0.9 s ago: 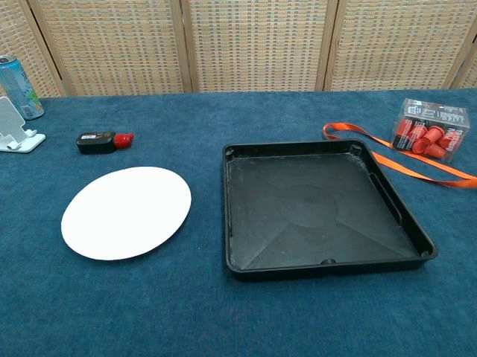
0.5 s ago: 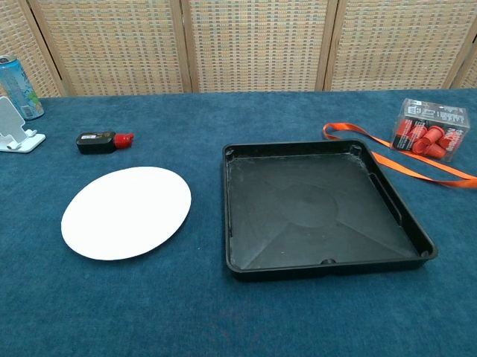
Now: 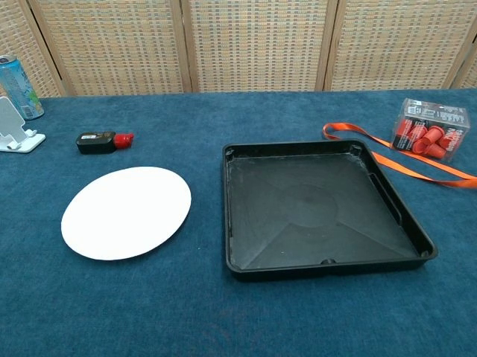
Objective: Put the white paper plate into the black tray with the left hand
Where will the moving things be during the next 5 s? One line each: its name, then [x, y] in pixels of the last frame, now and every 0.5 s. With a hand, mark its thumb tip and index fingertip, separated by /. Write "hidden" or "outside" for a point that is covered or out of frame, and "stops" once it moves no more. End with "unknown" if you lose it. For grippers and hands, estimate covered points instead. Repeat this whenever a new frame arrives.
white paper plate: [126, 213] [126, 213] [126, 213] [126, 213] [126, 213] [126, 211] [126, 205] [141, 162] [206, 139] [285, 157] [312, 191]
left robot hand: outside [12, 219]/[45, 134] [63, 247]/[107, 174] [82, 257]/[127, 189] [91, 261]/[137, 196] [94, 254]/[136, 198] [94, 234]/[111, 211] [108, 172]/[112, 166] [173, 137]/[176, 131] [251, 156]/[257, 144] [265, 198]/[298, 145]

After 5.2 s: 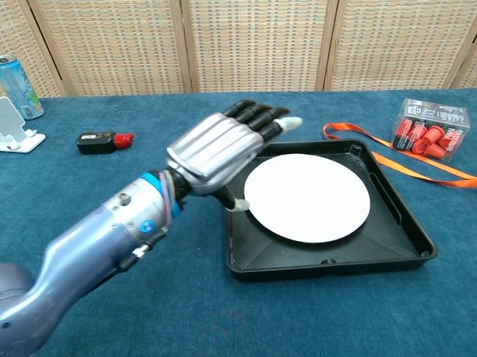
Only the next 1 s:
left robot hand: [247, 205]/[300, 121] [152, 196]/[187, 103] outside

